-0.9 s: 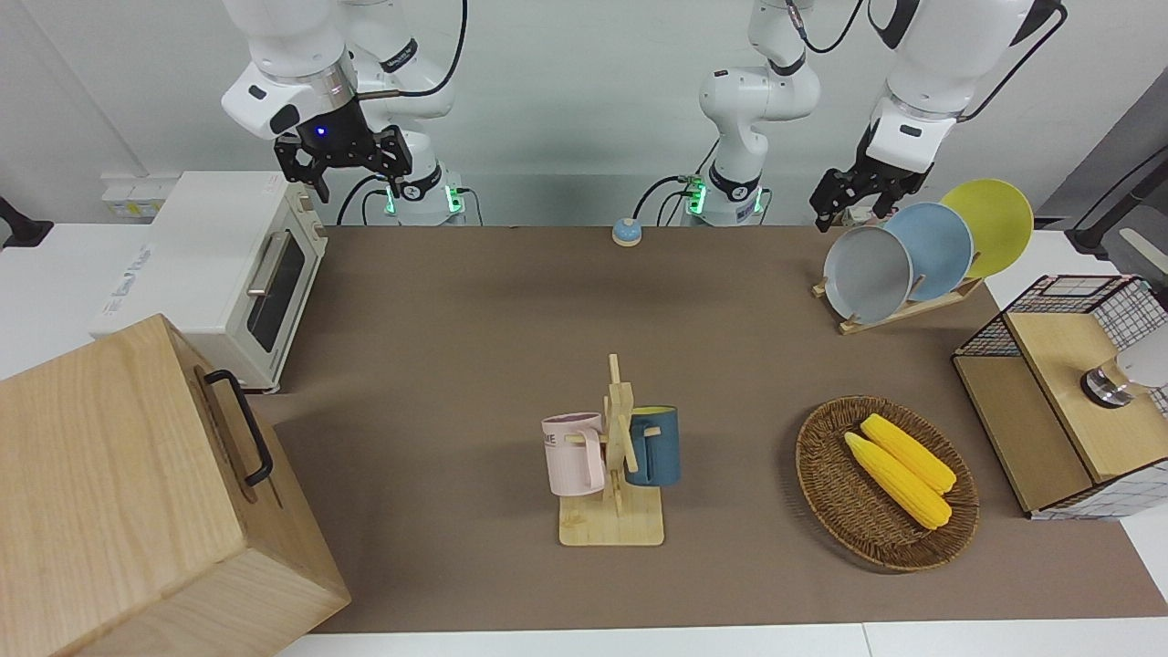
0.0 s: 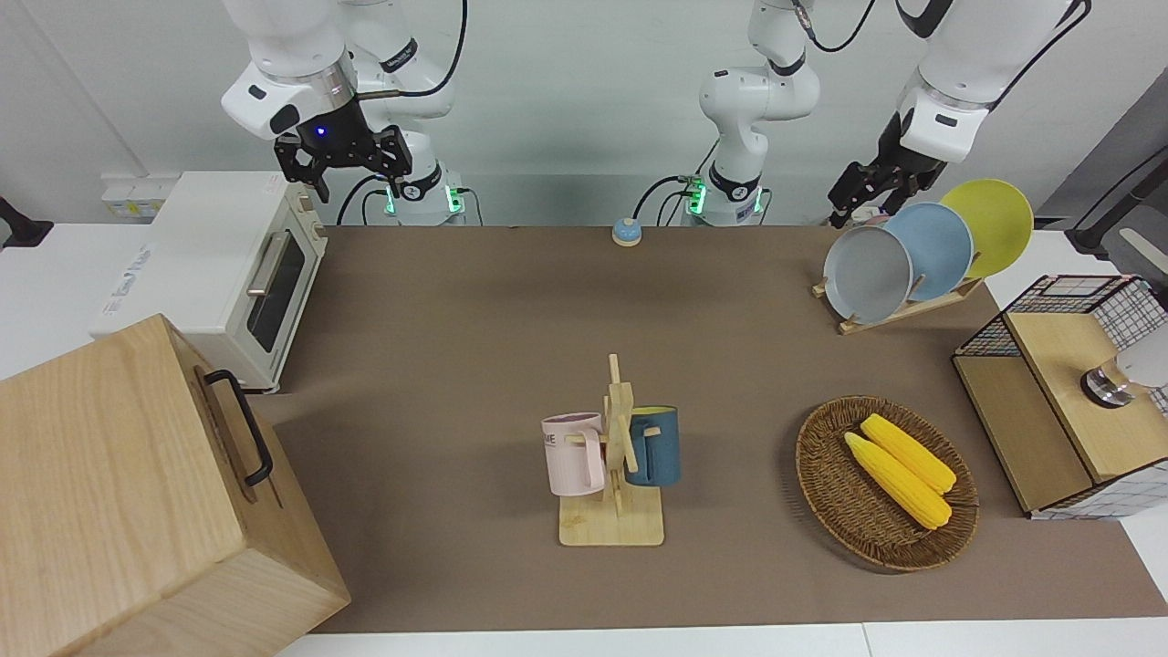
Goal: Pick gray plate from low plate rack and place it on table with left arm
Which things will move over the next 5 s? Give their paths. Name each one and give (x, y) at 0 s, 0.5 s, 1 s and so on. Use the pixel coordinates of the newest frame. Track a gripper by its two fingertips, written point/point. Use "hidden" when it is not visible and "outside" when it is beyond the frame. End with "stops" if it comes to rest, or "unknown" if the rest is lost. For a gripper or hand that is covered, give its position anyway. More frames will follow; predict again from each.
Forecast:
gray plate: (869, 274) (869, 274) (869, 274) (869, 274) (869, 274) (869, 273) (872, 264) (864, 262) (813, 283) (776, 301) (768, 311)
right gripper: (836, 226)/(885, 217) (840, 228)/(881, 220) (843, 230)/(876, 223) (847, 232)/(872, 227) (857, 241)/(873, 235) (865, 248)/(874, 242) (868, 238)/(877, 232) (863, 233)/(872, 229) (828, 250)/(835, 253) (801, 263)/(807, 271) (791, 269)/(797, 279)

